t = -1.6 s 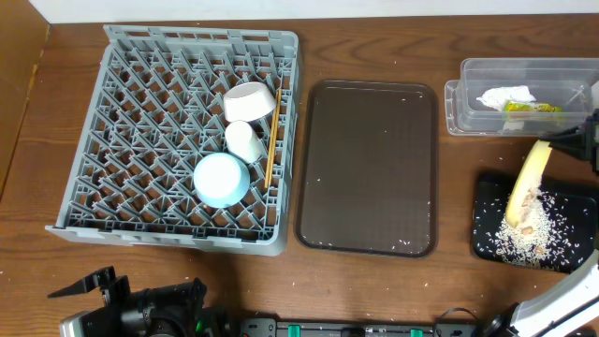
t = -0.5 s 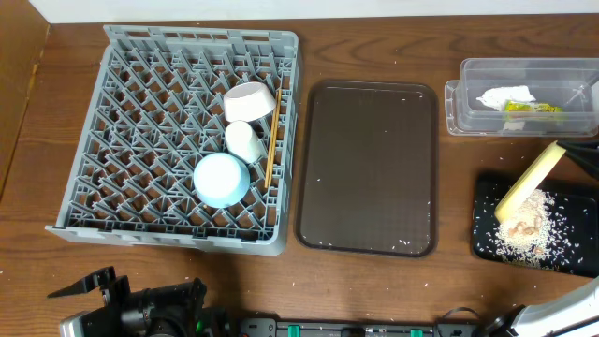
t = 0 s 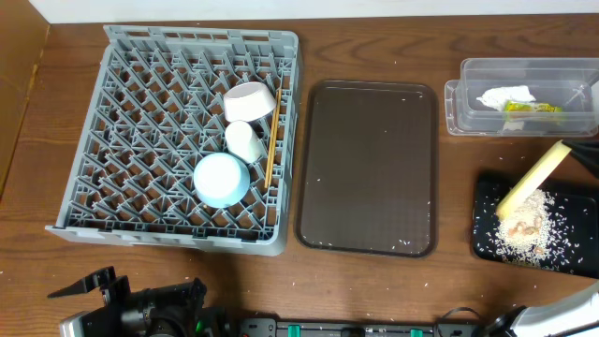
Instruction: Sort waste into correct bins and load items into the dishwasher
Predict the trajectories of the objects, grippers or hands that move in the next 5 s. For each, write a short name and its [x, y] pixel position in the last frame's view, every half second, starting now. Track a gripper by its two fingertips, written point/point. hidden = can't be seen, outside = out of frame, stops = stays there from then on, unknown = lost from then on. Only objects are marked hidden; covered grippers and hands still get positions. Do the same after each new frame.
yellow plate: [533, 181] [500, 154] [467, 127] [405, 92] [299, 47] [288, 65] [278, 83] [274, 90] stops
right gripper: [562, 141]/[569, 150] [524, 119]/[530, 126] [487, 96]/[491, 102] [416, 69]/[418, 74] [293, 35]/[294, 40] [282, 49]/[283, 54] [270, 63]/[273, 68] [311, 105]/[324, 92] [386, 167]/[418, 123] [430, 206]/[473, 150] [428, 210]/[472, 170]

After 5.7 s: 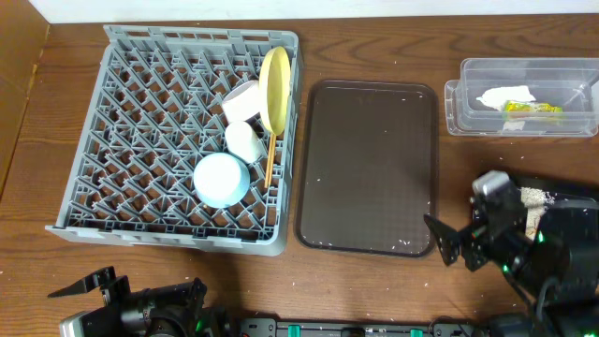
left gripper: [49, 335]/[48, 296] [49, 335]/[48, 296] [49, 335]/[48, 296] [49, 335]/[48, 296] [49, 335]/[48, 296] [49, 335]/[48, 296] [49, 335]/[48, 294] [49, 335]/[48, 292] [57, 279]/[85, 232] [122, 218]/[169, 193] [175, 192]/[225, 186]
right gripper: [425, 216]/[471, 198] [428, 210]/[479, 186] [450, 198]/[506, 185] [471, 192]/[530, 189] [477, 190]/[538, 190] stops

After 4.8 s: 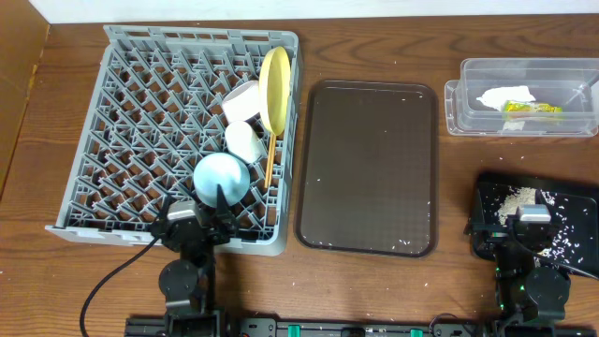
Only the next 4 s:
left gripper: [168, 194]/[219, 185] [184, 189]/[235, 186] [192, 186]/[241, 188] stops

